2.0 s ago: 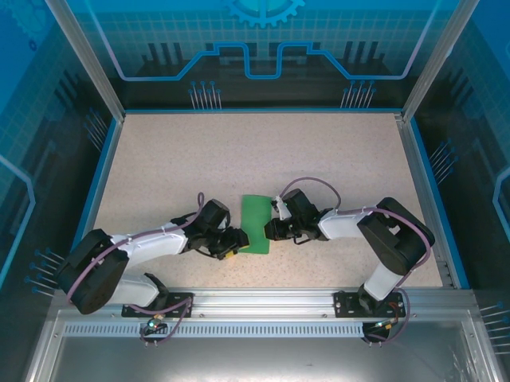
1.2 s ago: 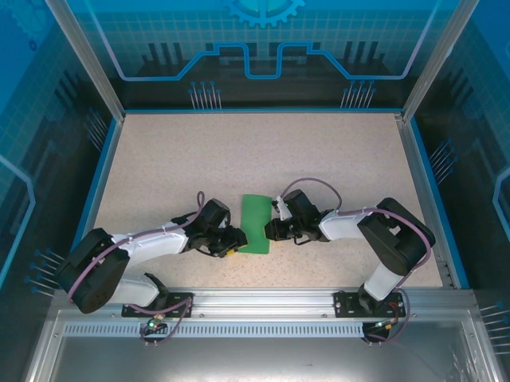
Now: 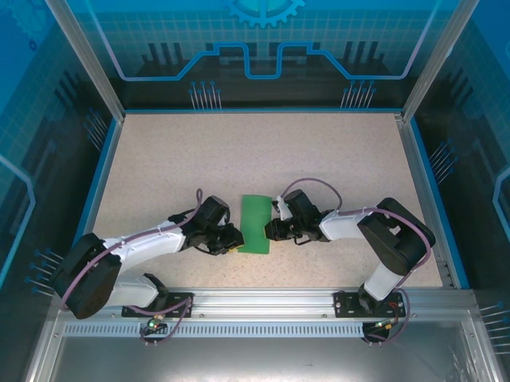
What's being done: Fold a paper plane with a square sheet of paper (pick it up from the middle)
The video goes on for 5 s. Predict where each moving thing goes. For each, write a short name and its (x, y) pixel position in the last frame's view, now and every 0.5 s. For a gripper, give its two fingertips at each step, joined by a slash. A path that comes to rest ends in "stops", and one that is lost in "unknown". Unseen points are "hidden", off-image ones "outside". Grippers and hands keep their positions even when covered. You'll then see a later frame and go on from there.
robot's left gripper: (239, 246)/(242, 244) (241, 243)/(242, 243) (248, 240)/(249, 239) (257, 234)/(257, 234) (262, 232)/(262, 232) (265, 230)/(265, 230) stops
robot's right gripper: (265, 233)/(268, 233) (265, 233)/(268, 233) (268, 233)/(271, 232) (270, 233)/(273, 233) (272, 233)/(275, 233) (274, 235)/(277, 235) (273, 237)/(276, 237) (272, 239)/(275, 239) (263, 242)/(266, 241) (261, 241)/(264, 240) (263, 245)/(265, 245)

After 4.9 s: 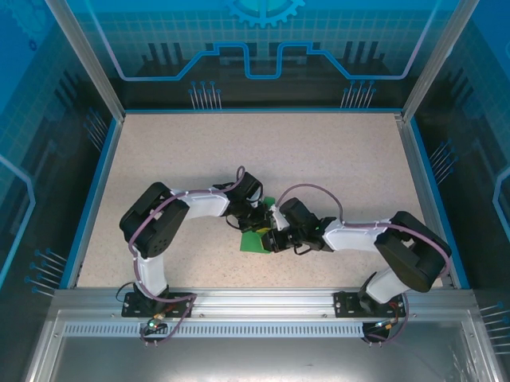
robot's left gripper: (268, 229)/(268, 229) (270, 229)/(270, 229) (269, 229)/(269, 229) (269, 229)/(270, 229) (269, 229)/(270, 228) (266, 224)/(270, 223) (260, 211)/(268, 209) (260, 229)/(266, 227) stops
robot's right gripper: (262, 244)/(265, 243) (262, 246)/(265, 246) (265, 249)/(268, 249) (266, 249)/(269, 249) (267, 249)/(269, 249) (267, 249)/(270, 249) (267, 249)/(269, 249) (267, 250)/(269, 249) (267, 250)/(269, 249) (267, 249)/(269, 249) (272, 237)/(275, 236)

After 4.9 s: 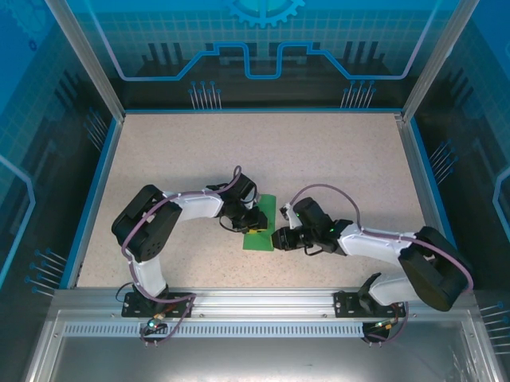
robot's left gripper: (259, 231)/(265, 229) (260, 230)/(265, 228) (260, 229)/(266, 228) (260, 229)/(266, 228) (259, 227)/(264, 226) (254, 218)/(259, 216) (257, 210)/(262, 209) (255, 213)/(259, 213) stops
robot's right gripper: (272, 241)/(276, 241) (270, 239)/(273, 239) (278, 220)/(282, 220) (270, 221)/(275, 220) stops

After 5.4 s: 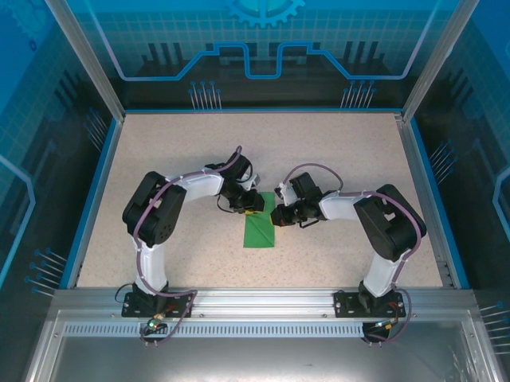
robot's left gripper: (256, 212)/(262, 211) (256, 200)/(262, 199) (258, 217)/(264, 216) (259, 224)/(264, 222) stops
robot's right gripper: (272, 221)/(272, 221) (271, 220)/(271, 220) (271, 220)/(271, 220) (271, 220)/(271, 220) (271, 220)/(271, 220) (270, 221)/(271, 220) (273, 214)/(278, 213) (268, 238)/(269, 238) stops

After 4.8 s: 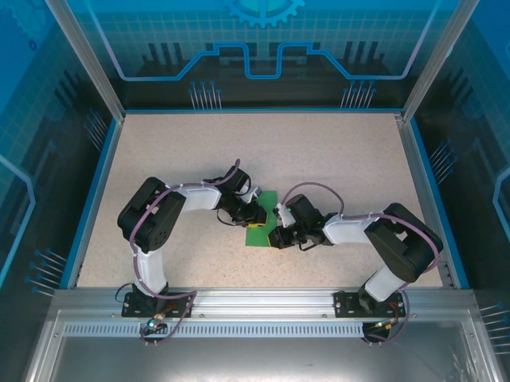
robot's left gripper: (260, 225)/(265, 224) (260, 225)/(265, 224) (257, 223)/(262, 222) (247, 217)/(252, 216) (246, 205)/(251, 204) (260, 227)/(266, 227) (261, 232)/(266, 231) (259, 229)/(264, 227) (250, 217)/(255, 216) (241, 211)/(249, 209) (247, 227)/(257, 223)

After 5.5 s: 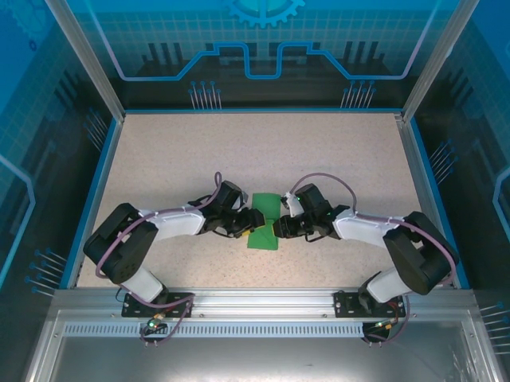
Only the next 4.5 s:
green folded paper: (265, 221) (264, 221) (263, 219) (263, 217) (264, 214) (263, 209) (266, 206) (264, 202) stops
robot's left gripper: (253, 230)/(264, 225) (253, 232)/(264, 226) (253, 230)/(266, 222) (261, 223)/(267, 218) (263, 222)/(264, 221) (263, 211)/(263, 211) (266, 201)/(266, 201) (265, 203)/(265, 203) stops
robot's right gripper: (273, 231)/(277, 230) (274, 229)/(275, 229) (274, 225)/(274, 225) (274, 223)/(274, 223) (275, 221)/(277, 222) (275, 220)/(285, 226) (274, 206)/(280, 215) (275, 202)/(278, 210) (274, 204)/(276, 210) (274, 207)/(275, 210)

